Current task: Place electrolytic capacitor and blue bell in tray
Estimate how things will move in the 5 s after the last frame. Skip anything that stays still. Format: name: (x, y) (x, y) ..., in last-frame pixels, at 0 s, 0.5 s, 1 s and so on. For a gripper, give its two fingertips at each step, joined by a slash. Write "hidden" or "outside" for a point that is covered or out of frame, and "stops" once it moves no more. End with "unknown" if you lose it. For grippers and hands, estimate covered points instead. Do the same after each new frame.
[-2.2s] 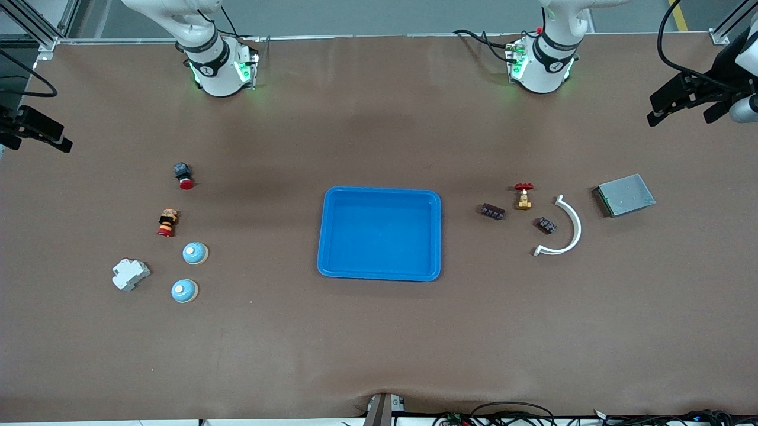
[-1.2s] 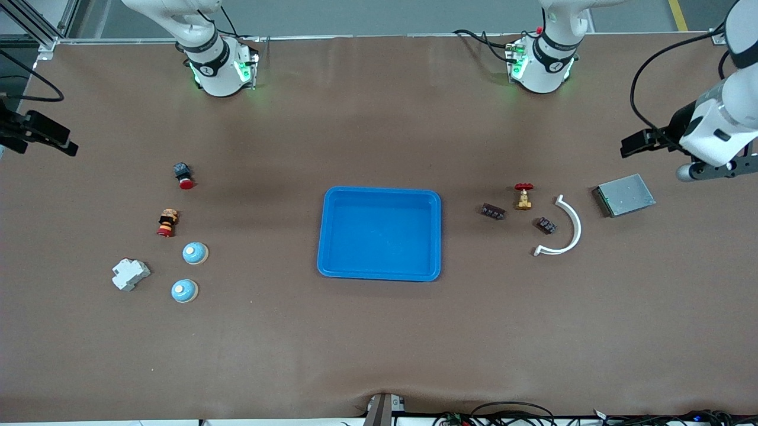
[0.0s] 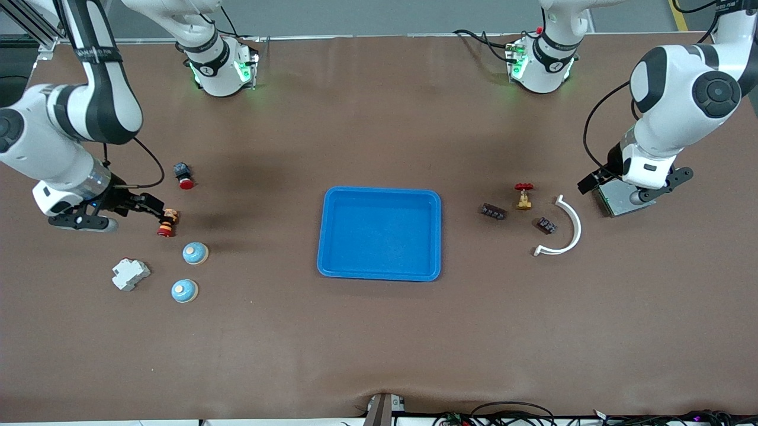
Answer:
blue bell: (195, 252) (195, 252) (195, 252) (196, 252) (199, 253) (210, 250) (259, 233) (302, 218) (340, 206) (347, 216) (351, 215)
robot's left gripper: (584, 190)/(613, 173) (584, 191)/(608, 176) (586, 190)/(609, 176) (580, 194)/(602, 179) (574, 208)/(590, 193) (561, 220)/(573, 205) (550, 224)/(561, 209) (541, 230)/(551, 216) (540, 228)/(547, 218) (545, 230)/(551, 222) (523, 238)/(529, 229)
robot's right gripper: (128, 214)/(162, 216) (161, 230)/(192, 232) (174, 241)/(204, 244) (178, 250)/(207, 253) (184, 253)/(210, 256) (201, 251)/(222, 253) (252, 231)/(273, 236) (300, 208)/(321, 217) (334, 199)/(354, 208) (341, 210)/(359, 219) (343, 211)/(362, 220)

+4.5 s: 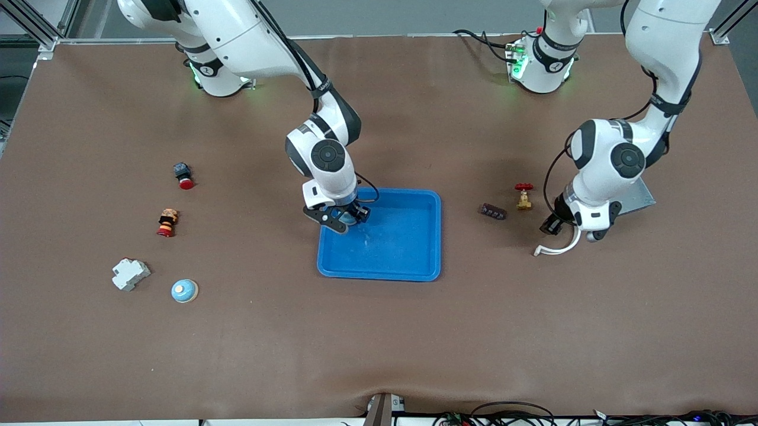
black electrolytic capacitor: (550, 225) (545, 227) hidden hidden hidden (412, 230) stops
robot's left gripper: (545, 229)/(550, 221) (527, 238)/(533, 228) (454, 235)/(459, 224) (415, 231)/(418, 221) (405, 227)/(408, 216) (412, 234)/(419, 214) (450, 238)/(460, 207) (498, 231)/(511, 200) (493, 230)/(506, 200) (488, 228)/(500, 200) (486, 225)/(495, 205)
robot's right gripper: (340, 210)/(359, 219) (343, 211)/(361, 220) (342, 210)/(367, 223) (336, 208)/(365, 221) (279, 233)/(311, 244) (220, 250)/(255, 256) (178, 262)/(211, 264) (156, 272)/(189, 273) (161, 282)/(193, 283) (165, 288)/(197, 289) (169, 292)/(200, 293)

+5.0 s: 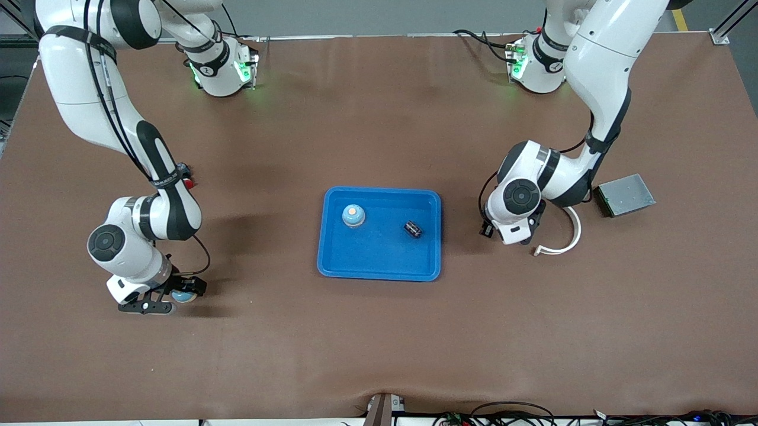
blue bell: (185, 290) (185, 292) (196, 291) (246, 275) (300, 257) (335, 241) (340, 241) (344, 244) stops
black electrolytic capacitor: hidden hidden hidden hidden hidden hidden hidden hidden (409, 243) (418, 251) (420, 256)
robot's left gripper: (487, 225)/(495, 206) (483, 227)/(486, 218) (454, 225)/(457, 216) (421, 224)/(424, 215) (410, 227)/(412, 218) (412, 229)/(415, 220) (412, 229)/(415, 220) (408, 232)/(411, 224) (405, 241)/(408, 232) (418, 254)/(421, 245) (426, 273)/(432, 250)
robot's right gripper: (169, 292)/(200, 293) (175, 297)/(196, 297) (186, 293)/(207, 294) (228, 281)/(249, 286) (289, 259)/(308, 269) (331, 233)/(349, 244) (331, 234)/(349, 245) (336, 239)/(353, 250) (337, 243)/(354, 254) stops

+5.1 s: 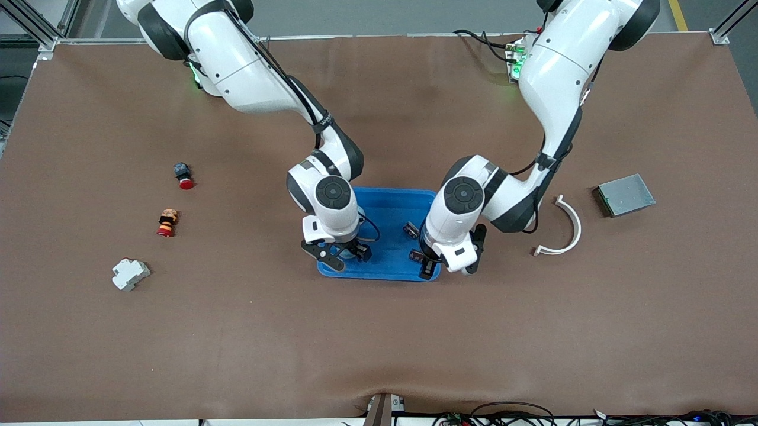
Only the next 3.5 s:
robot's left gripper: (424, 273)/(431, 249) (431, 261)/(443, 230) (493, 248)/(514, 216) (562, 221)/(599, 197) (633, 187)/(683, 171) (667, 150)/(719, 141) (671, 120)/(724, 113) (659, 117)/(712, 112)
robot's right gripper: (335, 242)/(360, 257) (336, 233)/(363, 249) (306, 244)/(337, 258) (225, 272)/(261, 283) (145, 281)/(184, 286) (78, 276)/(120, 276) (27, 220)/(76, 220) (24, 190)/(74, 191)

